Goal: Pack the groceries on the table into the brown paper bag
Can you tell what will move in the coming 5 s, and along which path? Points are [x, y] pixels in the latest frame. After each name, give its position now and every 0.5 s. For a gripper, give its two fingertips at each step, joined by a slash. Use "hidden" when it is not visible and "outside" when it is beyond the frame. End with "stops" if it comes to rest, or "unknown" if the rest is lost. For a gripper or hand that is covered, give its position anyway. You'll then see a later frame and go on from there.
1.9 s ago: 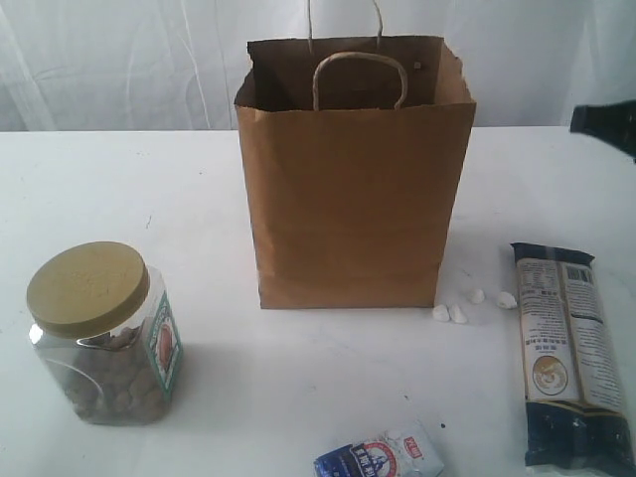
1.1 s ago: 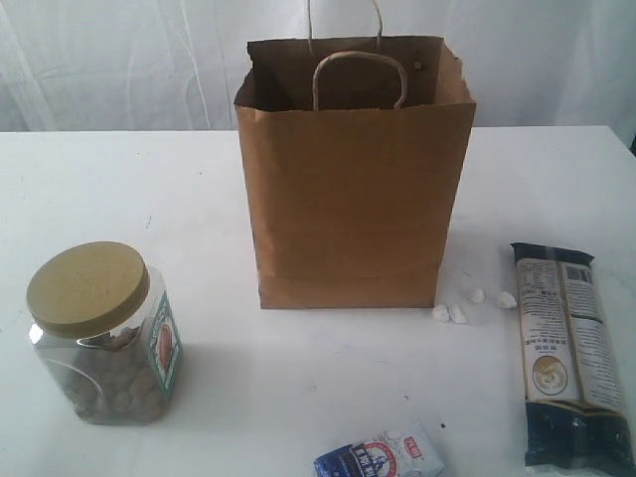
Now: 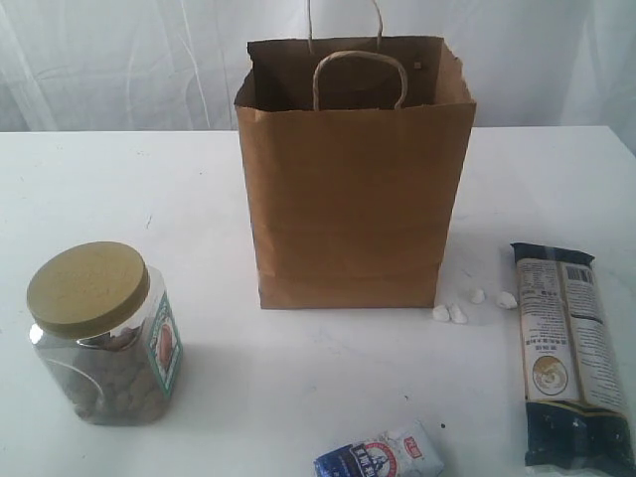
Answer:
robot's left gripper: outside outside outside outside outside outside/[61, 196] [62, 192]/[114, 235] [61, 183]/[109, 234] outside/[14, 267] outside/[28, 258] outside

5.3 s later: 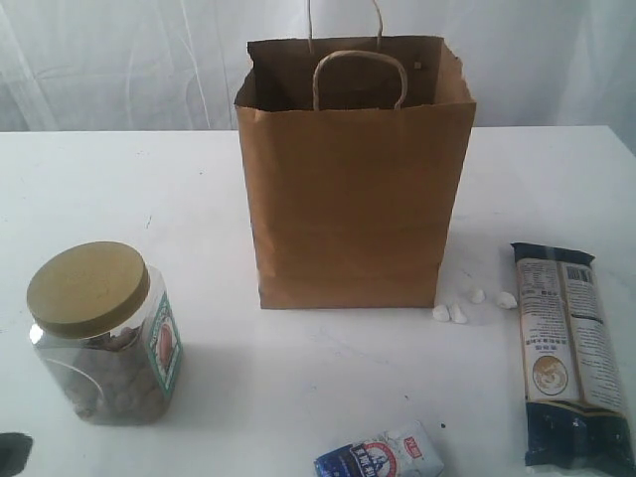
clear nut jar with gold lid: [104, 333] [110, 323] [132, 284] [132, 284] [132, 284] [132, 284] [132, 284] [133, 284] [138, 273] [148, 253] [157, 242]
robot's left gripper: outside/[33, 434] [59, 365]/[129, 404] [139, 267]/[190, 304] [97, 223]/[140, 332] outside outside/[34, 246] [18, 272]/[52, 281] [84, 277]/[87, 278] [161, 369]/[164, 372] [227, 260]/[229, 263] [109, 96]/[114, 98]

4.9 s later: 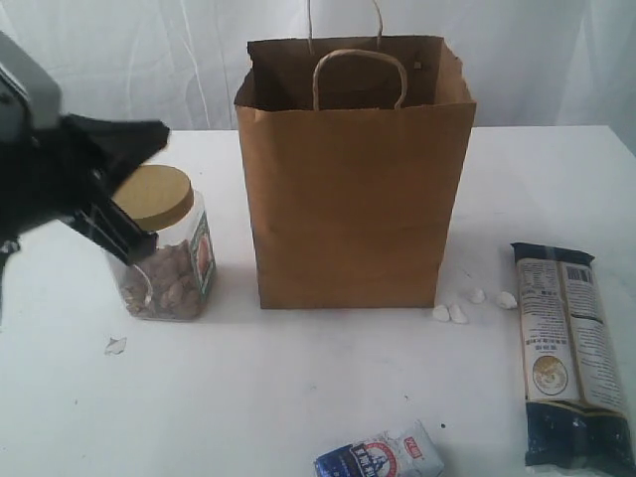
clear nut jar with gold lid: [157, 242] [157, 242] [157, 242] [170, 248] [189, 257] [189, 257] [189, 257] [193, 246] [198, 228] [194, 213] [194, 210]
robot's left gripper: [167, 130]/[171, 132] [36, 139]/[40, 139] [99, 140]/[101, 140] [169, 187]/[171, 187] [95, 149]/[97, 148] [174, 172]/[176, 172] [220, 231]/[221, 233] [205, 317]/[207, 321] [215, 232]/[217, 234] [100, 167]/[104, 169] outside

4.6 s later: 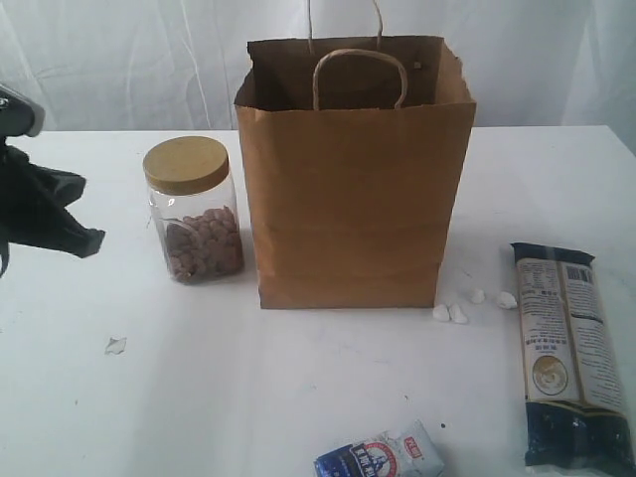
clear nut jar with gold lid: [194, 210] [194, 210] [194, 210] [194, 210] [194, 210] [194, 210] [194, 210] [196, 207] [199, 205] [202, 203] [199, 189]
robot's left gripper: [77, 179]/[81, 180] outside [20, 214]/[24, 215] [3, 204]/[14, 207] [54, 158]/[138, 158] [152, 77]/[197, 109] [177, 119]/[204, 159] [182, 128]/[207, 170] [193, 128]/[218, 170] [198, 136]/[223, 175] [188, 127]/[222, 156]

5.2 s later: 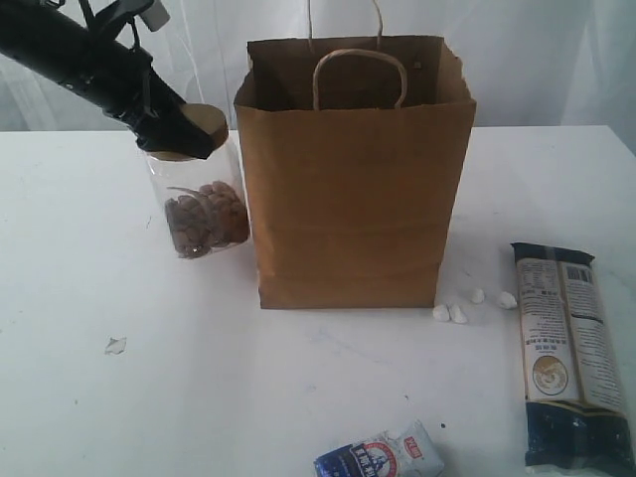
clear nut jar with gold lid: [197, 182] [160, 124] [164, 0] [204, 0] [244, 0] [255, 0] [259, 1] [255, 3] [229, 1] [215, 0] [223, 0]
robot's left gripper: [185, 113]/[220, 143] [147, 47]/[190, 86] outside outside outside outside outside outside outside outside outside

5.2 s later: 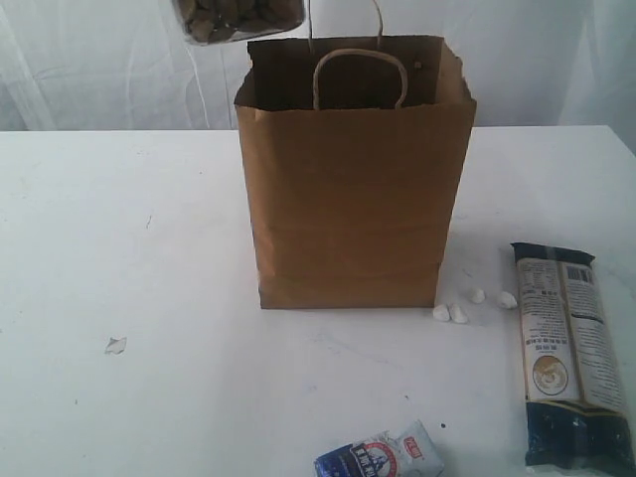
clear nut jar with gold lid: [231, 0] [300, 0] [306, 0] [301, 24] [318, 54] [317, 67] [316, 68] [314, 82] [310, 103] stops
robot's left gripper: outside outside outside outside outside outside/[353, 16] outside/[354, 12] outside/[354, 14] outside/[353, 15] outside [331, 1]/outside
robot's right gripper: outside outside [575, 295]/[575, 295] [560, 302]/[560, 302] [557, 302]/[557, 302] [556, 302]/[556, 302] [556, 302]/[556, 302] stops

